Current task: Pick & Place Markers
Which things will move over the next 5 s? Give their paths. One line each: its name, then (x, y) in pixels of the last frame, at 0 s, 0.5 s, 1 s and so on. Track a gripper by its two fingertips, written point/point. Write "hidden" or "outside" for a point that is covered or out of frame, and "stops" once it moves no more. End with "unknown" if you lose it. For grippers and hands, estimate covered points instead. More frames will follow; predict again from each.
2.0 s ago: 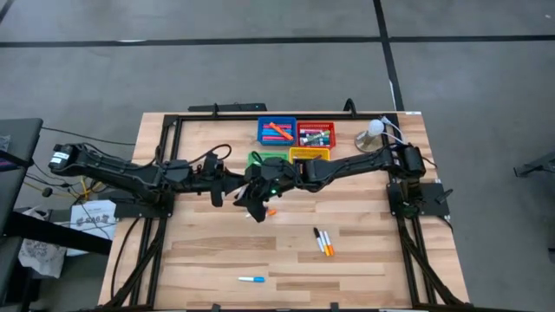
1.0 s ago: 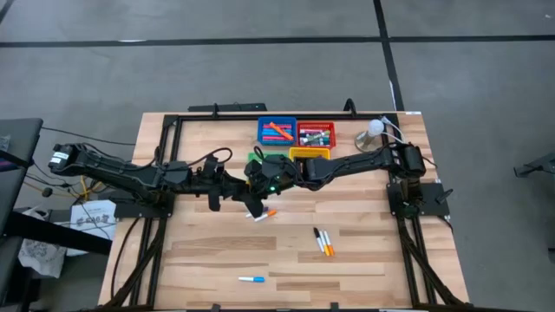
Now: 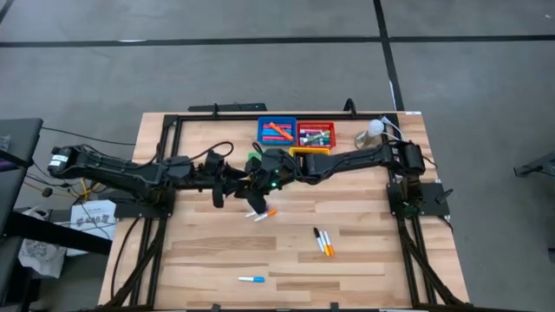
white marker with yellow cap: (245, 179) (254, 171) (263, 164) (268, 166) (274, 168) (279, 170) stops
robot's left gripper: (250, 175)/(251, 182) (248, 154)/(251, 163) (247, 149)/(250, 157) (249, 154)/(252, 162) (250, 181)/(253, 187) (237, 209)/(238, 214) (225, 214)/(223, 219) (227, 210)/(225, 215) (227, 213)/(225, 217) (231, 223)/(229, 228) (233, 224)/(231, 229)
robot's right gripper: (235, 195)/(235, 194) (241, 182)/(241, 181) (260, 163)/(260, 163) (262, 155)/(263, 154) (260, 162)/(261, 161) (254, 164)/(254, 164) (273, 196)/(273, 196) (315, 229)/(315, 229) (307, 247)/(307, 247) (313, 249)/(313, 249) (346, 233)/(346, 233)

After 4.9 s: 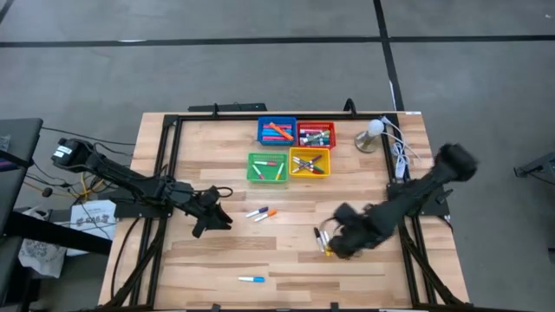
robot's right gripper: (346, 232)/(346, 232) (332, 240)/(332, 240) (329, 237)/(332, 235) (325, 233)/(331, 230) (322, 229)/(328, 227) (328, 232)/(335, 228) (328, 234)/(336, 231) (326, 235)/(333, 231) (328, 235)/(335, 231) (330, 233)/(337, 229) (335, 232)/(338, 230)

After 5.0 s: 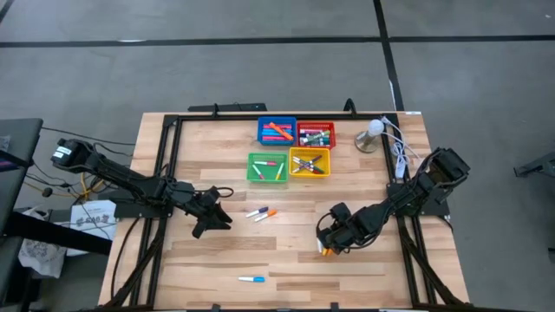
white marker with orange cap: (330, 243) (331, 243) (331, 243) (332, 243) (332, 243) (337, 252) (336, 252) (332, 245) hidden (273, 176) (263, 166)
robot's left gripper: (232, 223)/(230, 229) (232, 223)/(230, 228) (233, 223)/(231, 228) (233, 223)/(231, 228) (233, 223)/(231, 228) (233, 223)/(231, 228) (233, 222)/(231, 228) (234, 219)/(232, 225) (237, 210)/(236, 215) (239, 185)/(241, 189) (243, 163)/(242, 166)
robot's right gripper: (335, 232)/(338, 230) (338, 231)/(338, 231) (337, 232)/(343, 231) (337, 236)/(344, 235) (334, 243)/(341, 242) (339, 253)/(346, 252) (343, 251)/(344, 251) (331, 246)/(332, 245) (297, 203)/(297, 202) (267, 176)/(267, 175) (256, 158)/(257, 157)

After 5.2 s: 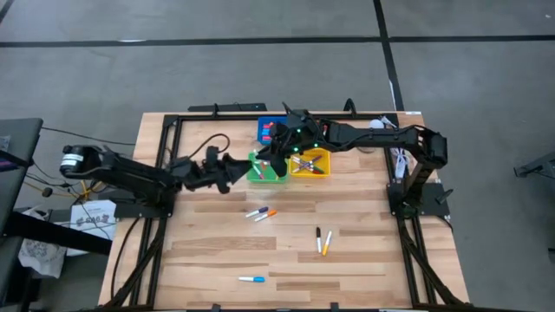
white marker with orange cap: (259, 162) (259, 164) (258, 166) (256, 167) (256, 168) (257, 167) (264, 164) (270, 164) (272, 167) (277, 171) (277, 171)
robot's left gripper: (252, 163)/(252, 166) (262, 170)/(263, 175) (261, 167)/(262, 173) (261, 166)/(262, 172) (261, 168)/(261, 169) (261, 167)/(261, 169) (258, 161)/(259, 163) (270, 165)/(271, 167) (268, 163)/(271, 168) (269, 177)/(271, 182) (243, 213)/(240, 219)
robot's right gripper: (256, 157)/(257, 156) (257, 163)/(257, 161) (255, 164)/(255, 163) (252, 168)/(252, 166) (252, 167)/(252, 165) (256, 172)/(257, 163) (290, 159)/(295, 151) (301, 174)/(306, 166) (300, 178)/(305, 170) (304, 187)/(309, 179) (299, 212)/(306, 208)

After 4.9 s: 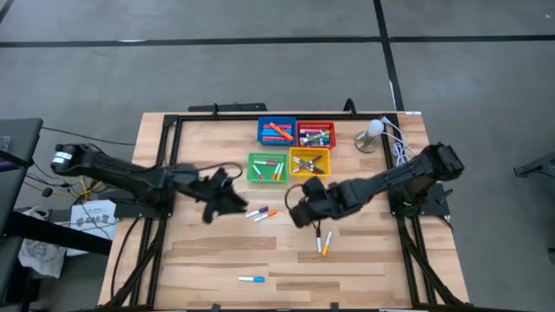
white marker with amber cap: (327, 244) hidden hidden hidden hidden hidden hidden hidden hidden hidden (245, 217)
robot's left gripper: (250, 204)/(248, 210) (232, 233)/(229, 238) (233, 228)/(231, 235) (233, 228)/(232, 234) (234, 226)/(232, 233) (233, 229)/(231, 236) (233, 229)/(231, 235) (233, 229)/(231, 235) (233, 229)/(231, 235) (233, 229)/(231, 235) (237, 218)/(235, 222)
robot's right gripper: (301, 204)/(308, 199) (299, 239)/(306, 236) (319, 252)/(328, 251) (321, 248)/(330, 246) (320, 240)/(329, 239) (327, 239)/(336, 238) (326, 237)/(335, 237) (328, 242)/(335, 241) (331, 240)/(333, 240) (309, 231)/(310, 231) (245, 215)/(246, 214)

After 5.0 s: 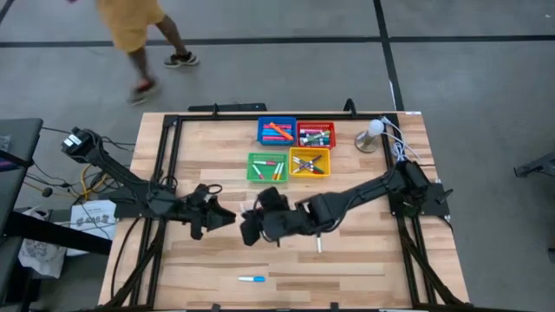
white marker with amber cap: (245, 217) (239, 212) (235, 203) (233, 197) (233, 195) (234, 191) (235, 186) (236, 177) (238, 165) (251, 157) (268, 157)
robot's left gripper: (237, 218)/(235, 222) (237, 213)/(235, 217) (237, 212)/(235, 216) (239, 201)/(238, 205) (239, 200)/(239, 201) (241, 196)/(240, 198) (242, 189)/(242, 190) (243, 181)/(243, 182) (243, 169)/(243, 170) (257, 161)/(258, 162) (271, 159)/(273, 161)
robot's right gripper: (245, 215)/(246, 214) (237, 212)/(239, 211) (233, 203)/(234, 202) (230, 194)/(231, 193) (230, 192)/(232, 191) (230, 191)/(232, 189) (231, 189)/(234, 186) (231, 188)/(237, 179) (249, 168)/(257, 159) (291, 153)/(300, 143) (309, 145)/(316, 135)

